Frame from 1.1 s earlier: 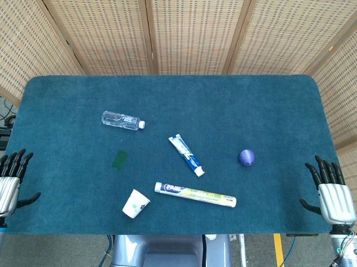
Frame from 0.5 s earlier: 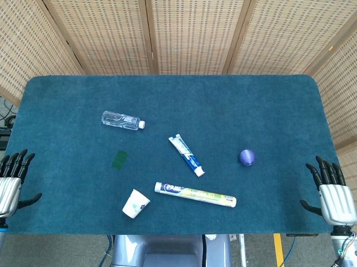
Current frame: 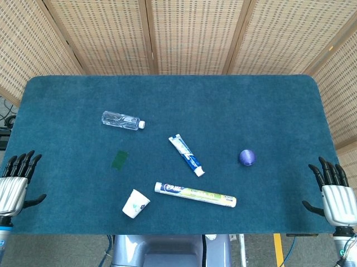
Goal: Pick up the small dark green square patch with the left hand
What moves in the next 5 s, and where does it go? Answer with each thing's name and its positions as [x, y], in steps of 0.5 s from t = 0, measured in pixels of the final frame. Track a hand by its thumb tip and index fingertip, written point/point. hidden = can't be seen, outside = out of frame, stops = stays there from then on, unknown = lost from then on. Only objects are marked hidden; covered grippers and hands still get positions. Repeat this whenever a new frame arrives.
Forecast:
left robot hand: [46, 195]/[41, 155] [61, 193]/[62, 154] [82, 186]/[90, 149] [99, 179]/[111, 146] [107, 175]/[120, 145] [112, 173]/[126, 144] [115, 172]/[129, 144] [115, 170]/[129, 142] [117, 165]/[129, 139] [118, 157]/[128, 134] [116, 161]/[126, 141]

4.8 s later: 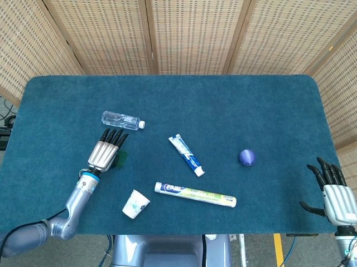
dark green square patch: [120, 160] [120, 160] [120, 160] [120, 160] [120, 159] [120, 158] [120, 157] [120, 155] [122, 148] [126, 138] [129, 135]
left robot hand: [118, 155]/[128, 134] [114, 170]/[123, 151] [110, 170]/[116, 157] [113, 169]/[117, 160] [113, 166]/[116, 160] [113, 163]/[115, 159] [112, 160]/[114, 157] [114, 154]/[115, 151] [117, 144]/[118, 141] [118, 135]/[120, 131] [119, 133]/[121, 126]

